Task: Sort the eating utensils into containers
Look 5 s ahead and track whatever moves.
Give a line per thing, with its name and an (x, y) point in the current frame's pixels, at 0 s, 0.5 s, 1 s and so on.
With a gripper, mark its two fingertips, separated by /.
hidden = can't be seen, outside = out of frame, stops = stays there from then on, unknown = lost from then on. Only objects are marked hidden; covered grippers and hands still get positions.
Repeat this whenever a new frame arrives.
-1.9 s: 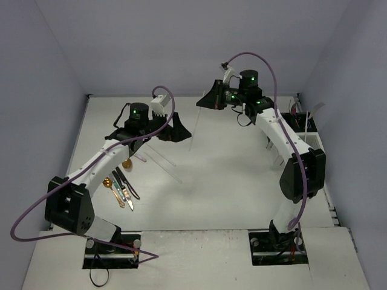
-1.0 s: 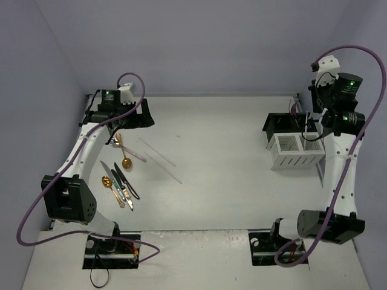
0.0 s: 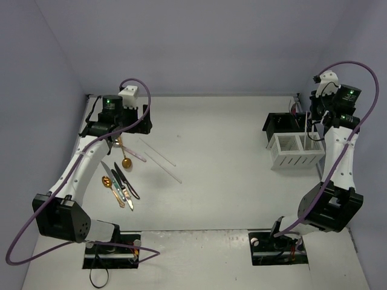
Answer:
white chopstick: (313, 128) (301, 133) (300, 132) (300, 132) (300, 132) (300, 132) (300, 132) (300, 132) hidden (300, 132) (300, 132)
white chopstick: (157, 152) (157, 152) (157, 152) (157, 152) (163, 150) (172, 146) (177, 136) (183, 128) (190, 125) (194, 123) (205, 121)
robot's left gripper: (130, 122)/(152, 125) (126, 133)/(148, 132) (144, 156)/(164, 154) (154, 150)/(170, 147) (154, 152)/(168, 148) (172, 141)/(174, 140) (180, 137)/(181, 137) (184, 121)/(185, 121) (191, 120)/(192, 120) (195, 118)/(196, 118) (196, 120)/(197, 120)
robot's right gripper: (311, 108)/(313, 108) (297, 123)/(318, 118) (302, 110)/(328, 104) (297, 111)/(323, 106) (297, 112)/(322, 106) (297, 114)/(322, 107) (289, 110)/(312, 103) (240, 107)/(256, 103) (207, 101)/(219, 102) (196, 103)/(206, 106) (194, 104)/(195, 104)

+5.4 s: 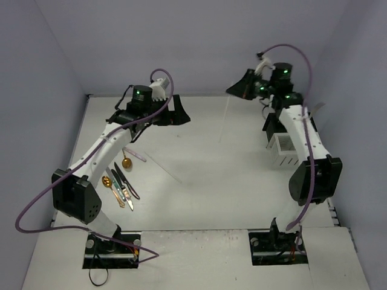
white chopstick: (226, 112) (300, 110) (319, 112) (316, 119) (310, 128) (301, 132) stops
white chopstick: (163, 167) (163, 167) (163, 167) (163, 167) (163, 167) (163, 167) (163, 167) (163, 167) (169, 162) (178, 150) (189, 157)
robot's left gripper: (171, 119)/(189, 118) (149, 125)/(168, 123) (153, 126)/(172, 125) (153, 125)/(172, 125) (154, 127)/(171, 134) (161, 164)/(160, 175) (174, 173)/(170, 179) (175, 177)/(173, 179) (188, 158)/(188, 159) (185, 119)/(186, 119) (193, 148)/(194, 147)
robot's right gripper: (227, 91)/(228, 91) (319, 77)/(322, 77) (313, 95)/(316, 95) (317, 97)/(319, 97) (309, 104)/(321, 102) (304, 100)/(327, 97) (298, 102)/(319, 99) (296, 103)/(317, 100) (300, 98)/(323, 90) (261, 117)/(278, 94) (215, 170)/(210, 154)

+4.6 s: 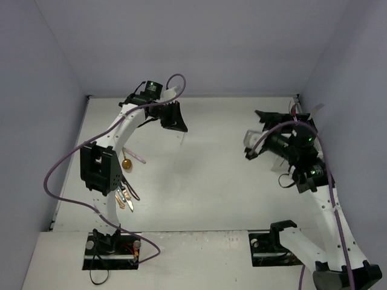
white chopstick: (180, 148) (191, 159) (195, 161) (195, 167) (193, 166) hidden (312, 104) (302, 109) (299, 119) (301, 128) (301, 132)
robot's left gripper: (186, 130)/(187, 130) (195, 144)/(195, 143) (199, 144)/(199, 143) (198, 151)/(202, 147) (173, 134)/(183, 121) (147, 123)/(164, 119) (141, 130)/(159, 129) (137, 135)/(156, 137) (136, 136)/(155, 138) (135, 137)/(154, 139) (122, 144)/(142, 142)
robot's right gripper: (246, 134)/(255, 110) (208, 175)/(201, 160) (196, 178)/(187, 166) (191, 169)/(190, 167) (192, 161)/(191, 160) (267, 87)/(269, 86) (313, 99)/(315, 99) (300, 107)/(302, 107) (298, 121)/(300, 120) (303, 127)/(305, 125) (301, 130)/(311, 126)

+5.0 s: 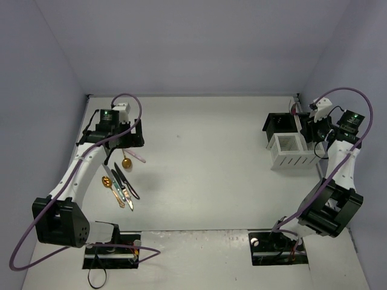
gold spoon: (123, 152) (123, 152) (123, 152) (123, 152) (124, 148) (135, 136) (164, 143) (172, 155) (179, 161) (179, 162) (183, 160)
robot's left gripper: (123, 143)/(143, 141) (119, 156)/(133, 153) (118, 155)/(127, 152) (120, 155)/(126, 153) (124, 154)/(125, 153) (130, 130)/(132, 130) (169, 148)/(170, 147) (174, 156)/(175, 155) (180, 162)/(181, 161) (181, 163)/(182, 163) (172, 164)/(187, 157)
robot's right gripper: (301, 131)/(311, 126) (289, 117)/(301, 110) (287, 117)/(300, 111) (288, 115)/(300, 109) (282, 111)/(296, 102) (253, 111)/(265, 97) (197, 152)/(194, 140) (189, 169)/(182, 161) (183, 179)/(175, 172) (176, 177)/(172, 174) (174, 178)/(172, 176)

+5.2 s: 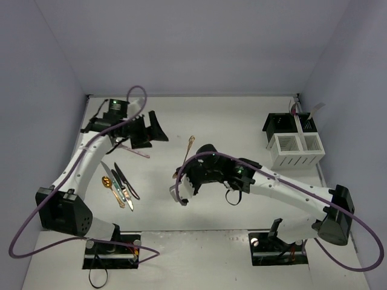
gold spoon: (185, 158) hidden (278, 96) (279, 104) (275, 118) (274, 117) (273, 117) (273, 117) (273, 117) (273, 117) hidden
silver spoon with pink handle: (129, 149) (129, 149) (129, 149) (129, 149) (129, 149) (129, 149) (134, 148) (146, 145) (161, 134) (179, 113) (188, 116)
robot's left gripper: (152, 145)/(168, 139) (129, 139)/(146, 135) (128, 137)/(145, 134) (129, 138)/(146, 135) (124, 140)/(142, 136) (115, 155)/(132, 149) (123, 153)/(138, 146) (140, 150)/(142, 149) (163, 141)/(164, 141) (182, 118)/(182, 118) (189, 122)/(190, 122)
robot's right gripper: (178, 172)/(177, 169) (251, 88)/(253, 86) (272, 87)/(275, 86) (275, 89)/(278, 89) (270, 97)/(281, 94) (264, 84)/(277, 79) (252, 89)/(266, 80) (250, 89)/(264, 81) (252, 82)/(270, 75) (203, 102)/(214, 98) (187, 110)/(192, 107)

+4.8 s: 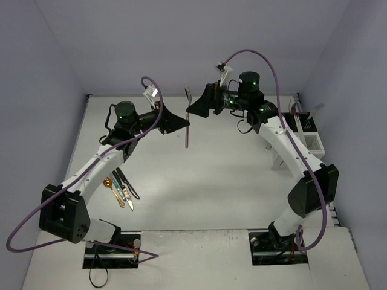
silver spoon with pink handle: (187, 116) (188, 116) (188, 116) (194, 114) (240, 103) (286, 91) (280, 96) (275, 105) (275, 111) (278, 114) (278, 114)
robot's left gripper: (188, 122)/(189, 122) (190, 122)/(190, 122) (190, 123)/(191, 123) (188, 123)/(193, 125) (171, 123)/(182, 125) (145, 129)/(163, 131) (140, 131)/(159, 134) (140, 133)/(158, 136) (132, 133)/(151, 134) (115, 167)/(129, 163) (120, 175)/(128, 171)
robot's right gripper: (187, 110)/(197, 105) (187, 109)/(190, 107) (187, 108)/(189, 107) (186, 109)/(186, 109) (229, 86)/(230, 86) (292, 78)/(293, 78) (281, 90)/(282, 89) (271, 101)/(272, 100) (274, 106)/(279, 103) (260, 96)/(269, 89) (251, 107)/(259, 100)

